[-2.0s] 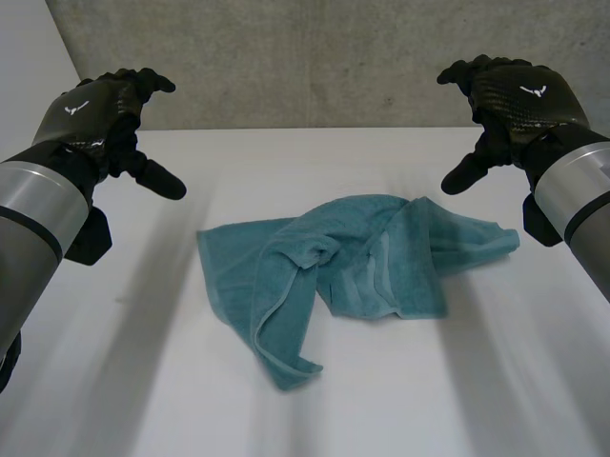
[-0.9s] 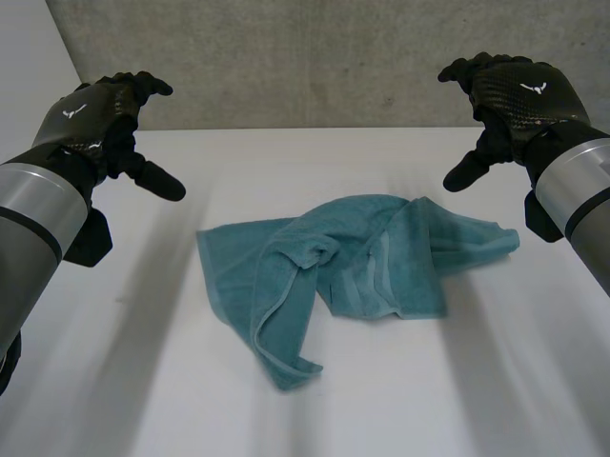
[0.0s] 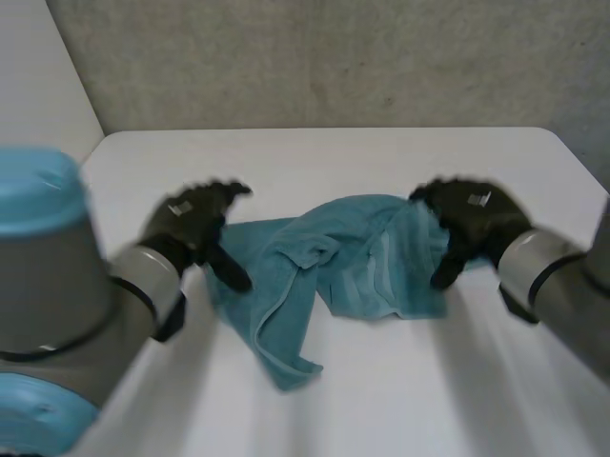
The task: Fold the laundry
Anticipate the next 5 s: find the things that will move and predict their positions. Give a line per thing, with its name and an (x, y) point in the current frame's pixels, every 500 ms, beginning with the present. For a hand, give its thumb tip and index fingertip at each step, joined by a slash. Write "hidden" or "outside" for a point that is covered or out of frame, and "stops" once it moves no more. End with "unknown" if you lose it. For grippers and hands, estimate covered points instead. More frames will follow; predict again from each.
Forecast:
teal towel: (341, 267) (340, 265) (346, 261) (355, 257) (351, 223) (326, 136) (315, 216) (322, 222) (333, 228) (338, 239) (333, 204)
left robot hand: (247, 288)/(250, 191) (252, 310)/(252, 261) (253, 311)/(252, 276) (252, 305)/(252, 275) (234, 263)/(236, 231) (185, 154)/(192, 115) (190, 252)/(201, 220) (196, 289)/(203, 227) (178, 290)/(174, 267) (104, 247)/(117, 216) (128, 179)/(139, 159)
right robot hand: (437, 284)/(412, 198) (403, 301)/(388, 263) (435, 278)/(423, 251) (489, 243)/(477, 217) (521, 201)/(508, 172) (514, 145)/(500, 111) (474, 240)/(457, 207) (491, 198)/(479, 171) (516, 167)/(506, 139) (569, 253)/(544, 232) (546, 172)/(530, 150)

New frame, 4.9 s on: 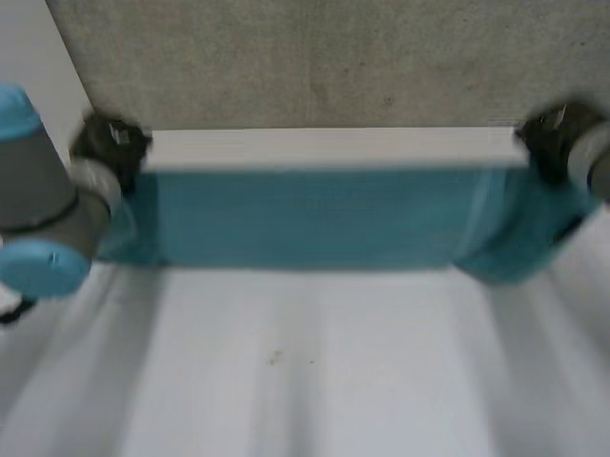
teal towel: (335, 219) (319, 125) (319, 269) (328, 263) (332, 259) (332, 257) (332, 257) (353, 258) (416, 266) (377, 270) (339, 275)
left robot hand: (132, 186)/(143, 167) (107, 145)/(117, 116) (114, 348)/(143, 313) (157, 253)/(172, 231) (176, 211)/(194, 182) (170, 226)/(187, 169) (159, 253)/(170, 167) (160, 259)/(173, 174) (166, 258)/(179, 172) (208, 268)/(228, 183) (250, 277)/(277, 195)
right robot hand: (547, 179)/(530, 158) (543, 136)/(530, 106) (566, 318)/(530, 287) (513, 254)/(490, 227) (494, 223)/(473, 177) (518, 252)/(495, 196) (548, 292)/(527, 247) (549, 281)/(540, 262) outside outside (417, 302)/(385, 227)

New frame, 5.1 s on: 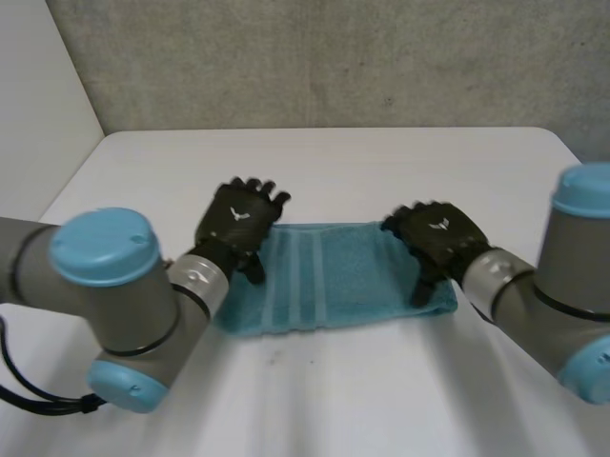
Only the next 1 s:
teal towel: (331, 276) (327, 275) (290, 282)
left robot hand: (258, 279)/(287, 197) (195, 269)/(217, 184) (179, 245)/(193, 153)
right robot hand: (417, 302)/(385, 227) (435, 261)/(412, 212) (283, 291)/(254, 250)

